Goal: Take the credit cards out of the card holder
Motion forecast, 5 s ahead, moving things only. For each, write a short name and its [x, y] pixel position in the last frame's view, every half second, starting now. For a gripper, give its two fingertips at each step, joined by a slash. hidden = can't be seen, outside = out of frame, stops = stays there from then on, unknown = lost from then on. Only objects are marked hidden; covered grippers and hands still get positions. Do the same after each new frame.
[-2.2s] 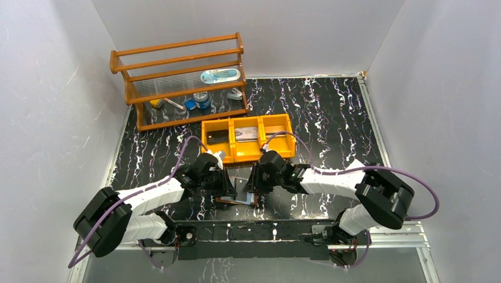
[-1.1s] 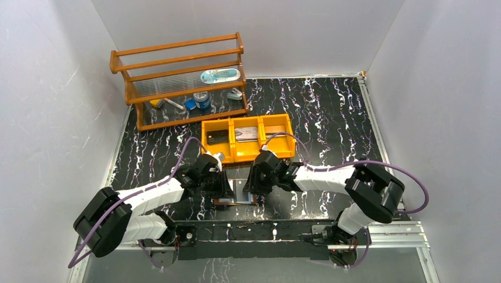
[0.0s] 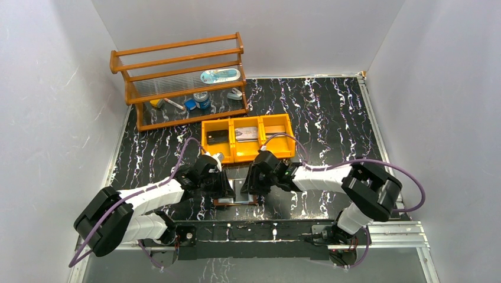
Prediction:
black credit card: [241, 190] [242, 190] [241, 190] [239, 190] [239, 190] [238, 190] [238, 190] [236, 189] [233, 189] [232, 189] [227, 188]

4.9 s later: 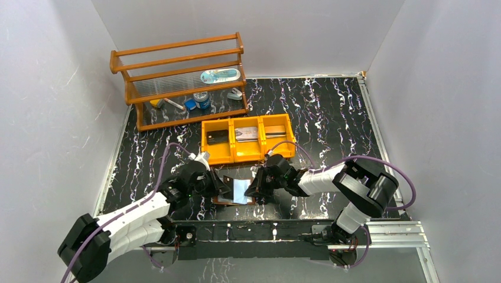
black credit card: [228, 188] [222, 187] [220, 187] [219, 187] [226, 180] [222, 160] hidden hidden hidden hidden hidden
robot's left gripper: [230, 188]/[230, 188] [225, 187]/[225, 187] [219, 187]/[219, 187] [221, 188]/[221, 188] [229, 180]/[229, 180] [221, 157]/[221, 157] [213, 148]/[213, 148] [214, 141]/[214, 141] [217, 138]/[217, 138] [216, 136]/[216, 136] [217, 132]/[218, 137]
robot's right gripper: [246, 193]/[247, 194] [241, 182]/[246, 183] [233, 190]/[236, 191] [239, 188]/[245, 188] [236, 179]/[244, 181] [243, 175]/[250, 177] [255, 176]/[262, 178] [261, 176]/[270, 179] [266, 173]/[275, 177] [268, 178]/[278, 182] [268, 178]/[278, 182]

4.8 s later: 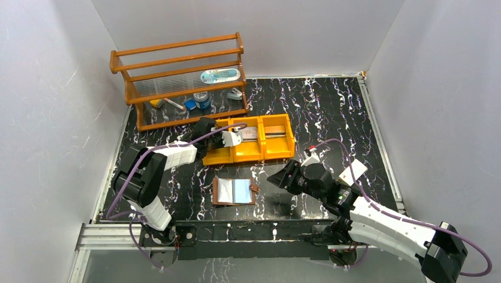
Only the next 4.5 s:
robot's left gripper: [217, 135]/[218, 136] [217, 130]/[218, 136] [215, 133]/[217, 139] [215, 135]/[217, 140] [212, 119]/[220, 131] [197, 129]/[217, 138] [197, 161]/[215, 159] [196, 169]/[214, 164] [186, 165]/[207, 160] [161, 151]/[186, 143]
robot's right gripper: [268, 178]/[278, 182] [268, 178]/[277, 183] [267, 180]/[277, 184] [268, 180]/[277, 184] [267, 180]/[277, 185] [265, 183]/[276, 188] [256, 185]/[267, 189] [242, 186]/[251, 187] [250, 185]/[261, 187] [287, 129]/[310, 133]

